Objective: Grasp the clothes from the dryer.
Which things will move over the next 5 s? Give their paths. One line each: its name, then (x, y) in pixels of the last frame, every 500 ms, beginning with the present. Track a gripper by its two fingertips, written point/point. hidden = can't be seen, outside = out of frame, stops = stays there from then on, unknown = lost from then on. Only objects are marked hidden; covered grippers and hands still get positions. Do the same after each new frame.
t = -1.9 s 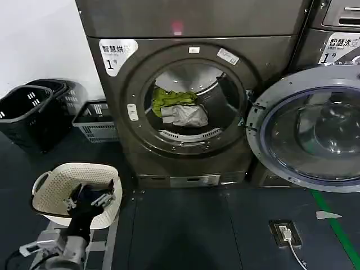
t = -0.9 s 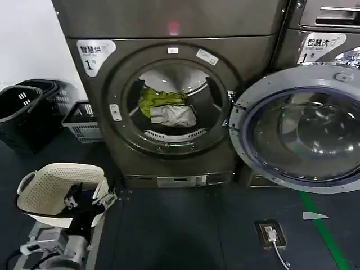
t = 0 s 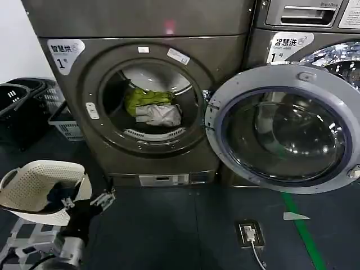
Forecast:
light gray garment: (159, 115) (149, 115) (148, 117) (147, 122) (146, 129) (144, 136) (142, 143) (141, 151) (141, 156) stops
robot's left gripper: (94, 184)/(118, 182) (92, 183)/(116, 181) (92, 182)/(117, 180) (95, 179)/(120, 178) (96, 179)/(120, 178) (96, 179)/(120, 178) (96, 179)/(120, 178) (96, 179)/(120, 178) (100, 174)/(124, 174) (110, 147)/(131, 147) (125, 123)/(142, 123)

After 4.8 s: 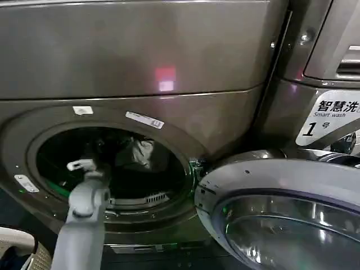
light gray garment: (141, 156) (141, 156) (141, 156) (141, 156) (141, 156) (141, 156) (146, 152) (147, 152) (148, 151) (146, 151) (144, 151)
robot's left gripper: (119, 131)/(137, 130) (133, 114)/(149, 114) (147, 111)/(162, 115) (167, 124)/(175, 136) (155, 136)/(156, 150) (152, 144)/(151, 156) (154, 148)/(154, 148) (172, 135)/(172, 135) (165, 110)/(165, 110) (142, 115)/(142, 115) (138, 116)/(138, 116)

